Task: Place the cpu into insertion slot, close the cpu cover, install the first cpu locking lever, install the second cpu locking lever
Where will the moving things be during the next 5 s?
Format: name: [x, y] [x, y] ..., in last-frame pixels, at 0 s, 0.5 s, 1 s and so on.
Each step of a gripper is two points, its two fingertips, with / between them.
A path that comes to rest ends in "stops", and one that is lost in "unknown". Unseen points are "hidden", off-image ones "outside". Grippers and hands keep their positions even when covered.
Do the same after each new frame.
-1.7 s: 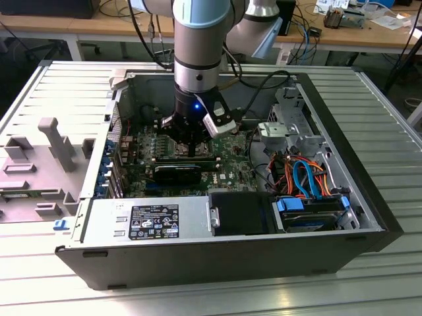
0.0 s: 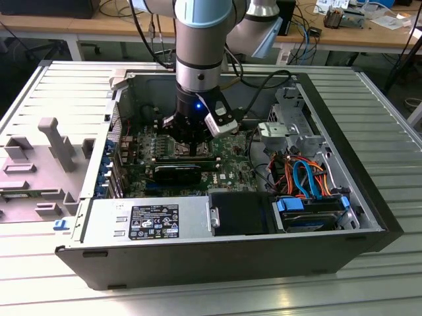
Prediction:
gripper: [193, 154]/[193, 154] [193, 154]/[193, 154] [193, 153]/[193, 153] [184, 155]/[183, 155] [183, 157]/[183, 157] [193, 157]/[192, 157] [200, 156]/[200, 156] stops

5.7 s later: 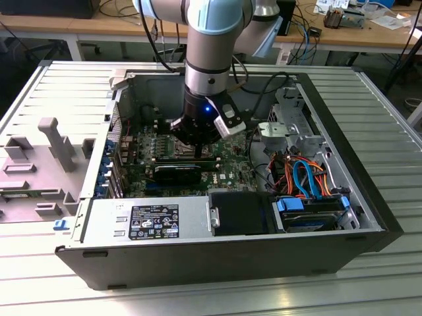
gripper: [197, 155]/[197, 155] [197, 154]/[197, 154] [195, 155]/[195, 155] [188, 155]/[188, 155] [183, 156]/[182, 156] [178, 156]/[177, 157] [176, 157]/[176, 157] [174, 158]/[173, 158] stops

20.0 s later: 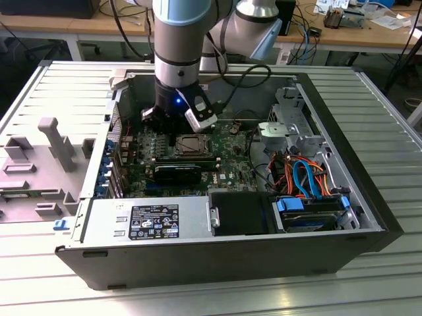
gripper: [172, 144]/[172, 144] [173, 139]/[172, 139] [174, 138]/[173, 138] [175, 137]/[174, 137] [176, 141]/[176, 141] [176, 141]/[176, 141] [175, 143]/[175, 143] [175, 147]/[175, 147] [175, 150]/[175, 150] [174, 153]/[174, 153] [174, 156]/[174, 156]

